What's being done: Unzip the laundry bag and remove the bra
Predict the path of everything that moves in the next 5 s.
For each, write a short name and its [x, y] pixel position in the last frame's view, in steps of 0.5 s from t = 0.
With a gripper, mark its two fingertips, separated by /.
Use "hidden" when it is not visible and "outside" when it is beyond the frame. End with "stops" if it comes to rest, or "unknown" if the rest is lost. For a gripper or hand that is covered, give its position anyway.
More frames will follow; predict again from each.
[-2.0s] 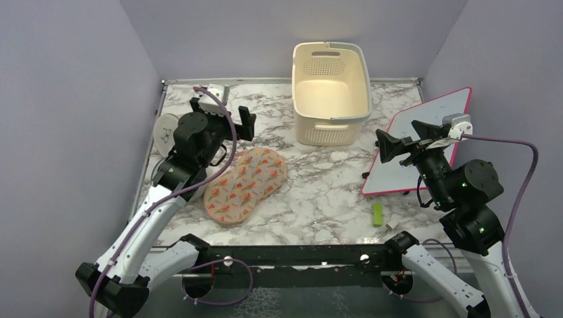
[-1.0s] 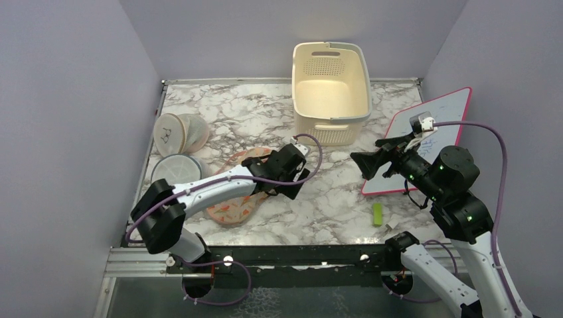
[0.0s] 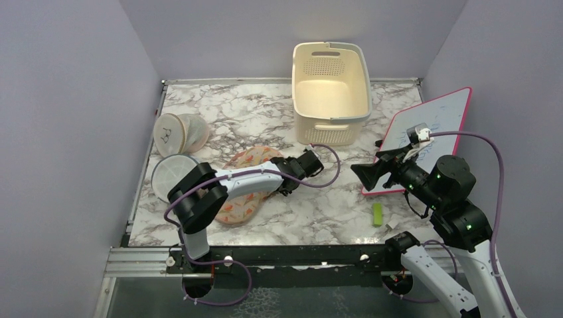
peach patterned laundry bag: [248, 184] [258, 181] [264, 184] [267, 187] [267, 187] [268, 188] [268, 189] [269, 188] [274, 191] [277, 190] [274, 177]
robot's left gripper: [281, 180]/[282, 181] [290, 174]/[291, 175] [293, 175]/[294, 176] [294, 176]/[295, 177] [294, 178]/[295, 179] [294, 178]/[295, 179] [294, 176]/[296, 178] [295, 183]/[296, 184] [286, 190]/[302, 205] [270, 205]/[294, 212] [260, 184]/[284, 186]
robot's right gripper: [352, 164]/[375, 152] [336, 172]/[350, 164] [312, 186]/[318, 178] [304, 178]/[307, 173] [302, 178]/[303, 175] [302, 178]/[302, 176] [307, 173]/[307, 173] [313, 167]/[313, 167] [315, 173]/[315, 172] [318, 178]/[318, 177] [314, 188]/[314, 188]

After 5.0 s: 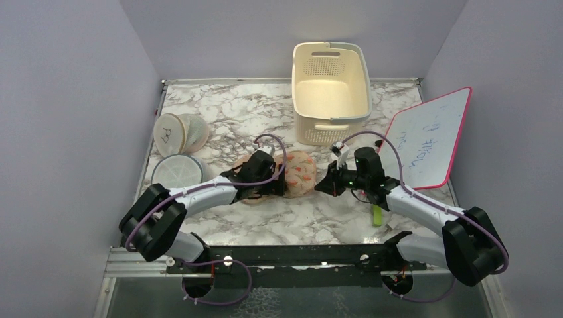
peach patterned laundry bag: [274, 177] [275, 173] [275, 168] [275, 165] [273, 167] [272, 170] [272, 176] [273, 178] stops
robot's left gripper: [260, 186]/[284, 188] [260, 171]/[284, 178] [290, 184]/[303, 195] [297, 184]/[299, 185] [289, 187]/[290, 188] [286, 193]/[293, 200] [295, 182]/[313, 196] [300, 185]/[315, 196] [305, 187]/[310, 191] [301, 192]/[302, 193] [296, 194]/[297, 195]
robot's right gripper: [314, 188]/[315, 188] [309, 192]/[309, 192] [308, 189]/[309, 188] [310, 188]/[311, 187] [318, 174]/[318, 174] [312, 173]/[313, 173] [312, 187]/[312, 186] [312, 187]/[312, 187] [312, 187]/[312, 187] [311, 186]/[311, 185] [307, 174]/[308, 173]

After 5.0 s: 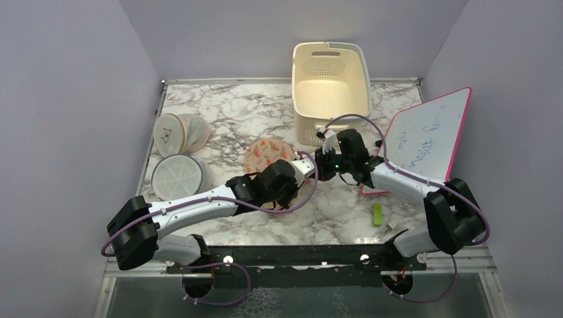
peach patterned laundry bag: [276, 177] [284, 175] [286, 177] [285, 178] [285, 178] [290, 178] [295, 180] [293, 187] [290, 192] stops
red bra: hidden hidden hidden hidden hidden [290, 183] [295, 187] [293, 193] [290, 197] hidden [290, 197]
robot's left gripper: [296, 194]/[297, 195] [292, 191]/[305, 203] [308, 183]/[315, 188] [307, 183]/[311, 185] [306, 183]/[307, 184] [301, 187]/[303, 188] [294, 193]/[295, 194] [292, 190]/[305, 203] [303, 178]/[318, 189] [301, 178]/[310, 184] [303, 180]/[305, 181]
robot's right gripper: [308, 174]/[308, 174] [309, 173]/[309, 172] [310, 179]/[311, 179] [310, 180]/[311, 180] [312, 181]/[312, 180] [313, 172]/[313, 172] [315, 163]/[316, 163] [311, 171]/[311, 171] [311, 179]/[311, 179] [311, 179]/[311, 179] [315, 177]/[316, 176]

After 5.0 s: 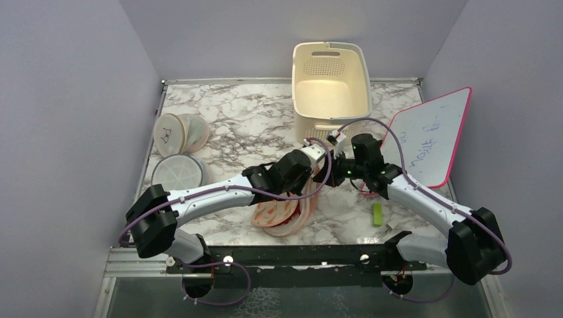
peach patterned laundry bag: [289, 192] [290, 194] [288, 198] [286, 201] [284, 201] [281, 202] [280, 191] [279, 188] [278, 186] stops
robot's left gripper: [303, 179]/[305, 180] [303, 182]/[304, 183] [301, 187]/[305, 192] [307, 177]/[320, 189] [312, 182]/[314, 183] [309, 182]/[310, 183] [310, 185]/[311, 187] [301, 187]/[311, 203] [316, 180]/[322, 186] [314, 184]/[315, 185] [310, 190]/[311, 191]
robot's right gripper: [314, 178]/[314, 178] [318, 164]/[318, 164] [317, 167]/[317, 167] [318, 173]/[318, 173] [319, 174]/[319, 174] [318, 168]/[319, 167] [321, 158]/[322, 158] [324, 168]/[324, 168] stops

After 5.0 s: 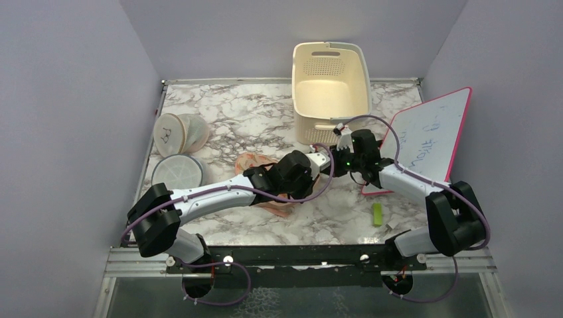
peach patterned laundry bag: [276, 182] [279, 189] [283, 191] [285, 193] [285, 193] [285, 193] [285, 193] [283, 192] [285, 185] [285, 176] [285, 173]
robot's left gripper: [311, 191]/[312, 193] [317, 193]/[318, 194] [308, 185]/[322, 199] [252, 148]/[278, 154] [229, 150]/[257, 151] [228, 150]/[256, 150] [228, 151]/[256, 151] [228, 151]/[256, 152] [232, 152]/[259, 154] [239, 161]/[266, 164] [248, 169]/[273, 173]
robot's right gripper: [320, 169]/[320, 169] [316, 169]/[316, 169] [324, 159]/[335, 156] [314, 173]/[327, 164] [286, 219]/[295, 203] [292, 219]/[298, 202] [293, 210]/[296, 203] [290, 196]/[291, 195] [296, 165]/[296, 164] [295, 147]/[297, 146] [298, 150]/[313, 138]

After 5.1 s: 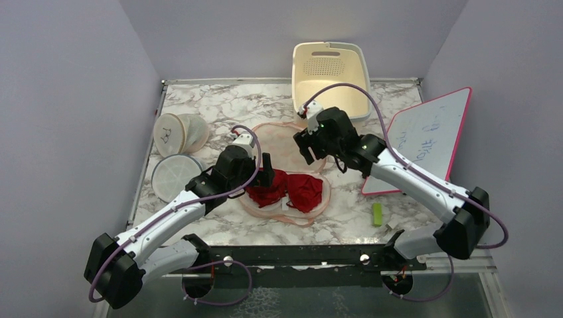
red bra: [283, 189] [283, 189] [283, 189] [280, 188] [275, 189] [274, 189] [273, 188] [274, 184] [279, 165] [294, 122] [311, 90]
robot's left gripper: [250, 169]/[274, 173] [246, 175]/[271, 176] [241, 173]/[266, 173] [239, 170]/[265, 170] [235, 168]/[262, 167] [231, 163]/[257, 162] [231, 163]/[258, 163] [230, 163]/[258, 163] [229, 162]/[257, 162] [225, 157]/[253, 156] [225, 158]/[253, 158]
robot's right gripper: [301, 151]/[317, 139] [304, 187]/[318, 177] [317, 184]/[326, 181] [300, 178]/[307, 174] [288, 180]/[300, 170] [279, 202]/[290, 193] [282, 199]/[289, 193] [287, 190]/[287, 190] [289, 169]/[290, 168] [299, 123]/[300, 122] [321, 70]/[322, 70]

